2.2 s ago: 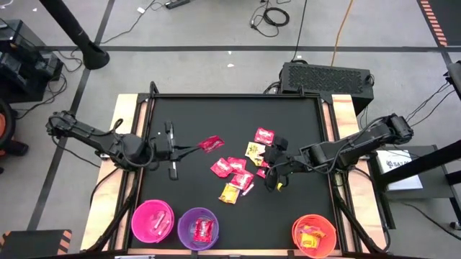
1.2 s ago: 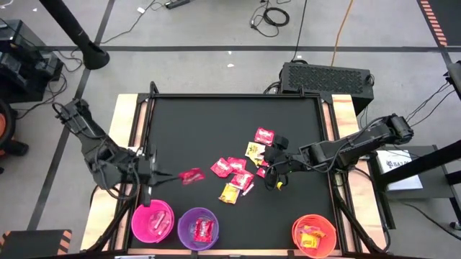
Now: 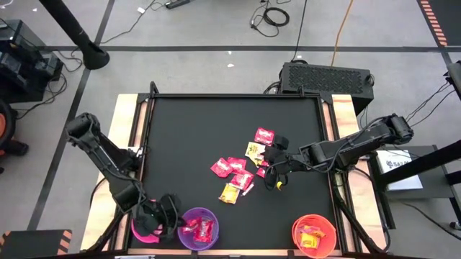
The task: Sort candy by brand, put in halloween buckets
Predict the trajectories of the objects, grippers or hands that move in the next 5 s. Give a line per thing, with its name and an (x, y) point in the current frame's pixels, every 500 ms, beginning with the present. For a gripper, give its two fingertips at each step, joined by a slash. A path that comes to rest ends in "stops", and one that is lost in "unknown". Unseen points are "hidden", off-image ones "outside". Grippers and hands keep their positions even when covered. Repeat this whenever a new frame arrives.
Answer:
red candy packet: (264, 136) (264, 136) (264, 136) (264, 136) hidden hidden (264, 136) (264, 135) (262, 138) (259, 145) (257, 155)
left gripper: (186, 223)/(184, 226) (197, 190)/(193, 200) (204, 160)/(198, 175) (200, 147)/(194, 160) (200, 147)/(194, 160) (200, 147)/(194, 160) (200, 148)/(195, 160) (203, 150)/(198, 162) (203, 150)/(198, 163) (206, 145)/(204, 157) (220, 143)/(221, 155)
right gripper: (259, 155)/(259, 168) (254, 153)/(253, 169) (248, 150)/(246, 167) (249, 143)/(248, 157) (260, 137)/(260, 150) (264, 133)/(265, 146) (267, 132)/(268, 143) (267, 135)/(267, 139) (265, 138)/(266, 141) (263, 145)/(264, 147) (261, 154)/(262, 157)

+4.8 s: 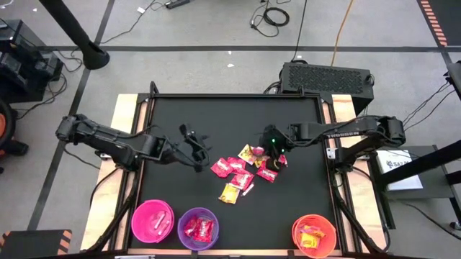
red candy packet: (259, 152) (254, 161) (251, 164) (250, 165) (245, 165) (235, 165) (231, 143) (219, 127) (220, 131) (218, 155) (217, 160)
left gripper: (210, 136)/(212, 148) (236, 154)/(234, 166) (248, 160)/(245, 172) (247, 162)/(245, 169) (240, 164)/(240, 167) (229, 162)/(229, 164) (221, 139)/(221, 141) (207, 124)/(207, 127) (207, 127)/(208, 129) (209, 147)/(209, 149) (208, 151)/(208, 153)
right gripper: (263, 151)/(264, 154) (258, 158)/(259, 161) (255, 161)/(256, 164) (255, 161)/(256, 165) (257, 156)/(258, 164) (261, 146)/(262, 160) (263, 151)/(264, 163) stops

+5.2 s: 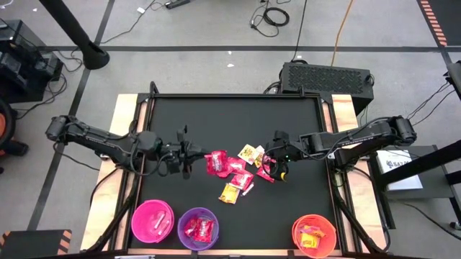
red candy packet: (217, 162) (210, 145) (201, 164) (190, 205) (192, 225) (201, 228) (205, 226) stops
left gripper: (208, 153)/(208, 155) (199, 140)/(200, 141) (192, 157)/(192, 158) (185, 194)/(184, 195) (188, 213)/(187, 215) (197, 210)/(189, 219) (200, 183)/(193, 194) (198, 146)/(201, 155) (199, 142)/(203, 151) stops
right gripper: (264, 153)/(264, 165) (264, 153)/(264, 165) (263, 152)/(264, 165) (263, 152)/(264, 165) (259, 148)/(260, 162) (257, 146)/(258, 160) (255, 157)/(255, 170) (250, 175)/(251, 188) (248, 182)/(251, 194) (248, 184)/(251, 194) (248, 186)/(251, 192)

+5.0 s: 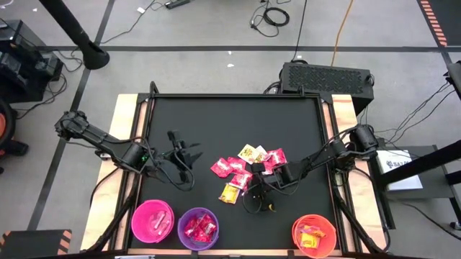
small pink-white candy roll: (248, 189) (248, 189) (248, 189) (248, 189) (243, 187) (234, 183) stops
left gripper: (200, 143)/(203, 152) (201, 144)/(205, 153) (201, 145)/(205, 153) (201, 145)/(205, 154) (204, 151)/(207, 160) (216, 163)/(217, 176) (229, 170)/(228, 185) (235, 175)/(232, 188) (235, 178)/(232, 187) (233, 181)/(232, 184) (232, 181)/(231, 184)
right gripper: (248, 186)/(251, 192) (249, 187)/(250, 190) (249, 187)/(250, 190) (249, 187)/(250, 190) (245, 186)/(246, 189) (239, 183)/(239, 186) (237, 183)/(237, 186) (238, 183)/(238, 186) (238, 183)/(238, 186) (238, 183)/(238, 186) (238, 179)/(239, 190)

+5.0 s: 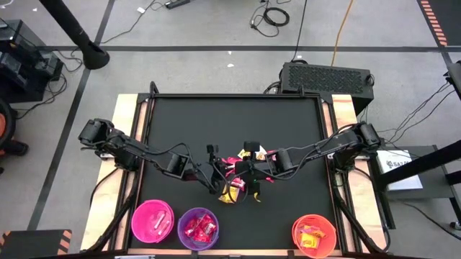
small pink-white candy roll: (234, 183) (228, 170) (222, 156) (206, 144) (187, 132) (181, 137) (182, 153) (179, 174) (160, 202) (152, 216) (152, 222)
left gripper: (232, 181)/(231, 184) (224, 168)/(224, 171) (217, 155)/(217, 158) (201, 144)/(202, 147) (183, 134)/(184, 137) (176, 138)/(177, 141) (177, 153)/(178, 156) (174, 172)/(174, 174) (156, 199)/(154, 201) (149, 212)/(147, 214) (151, 218)/(147, 221)
right gripper: (238, 179)/(239, 190) (243, 177)/(243, 189) (247, 174)/(248, 189) (248, 173)/(249, 188) (247, 172)/(249, 187) (247, 172)/(249, 187) (247, 172)/(249, 187) (247, 172)/(249, 187) (246, 170)/(248, 185) (245, 168)/(246, 184) (243, 167)/(245, 183)

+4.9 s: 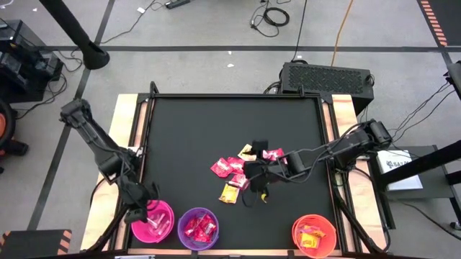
left gripper: (150, 219)/(148, 221) (153, 217)/(145, 222) (156, 210)/(145, 219) (176, 150)/(177, 163) (185, 140)/(190, 150) (194, 140)/(197, 150) (196, 142)/(200, 152) (196, 142)/(200, 152) (196, 142)/(200, 152) (197, 142)/(201, 152) (208, 146)/(211, 157)

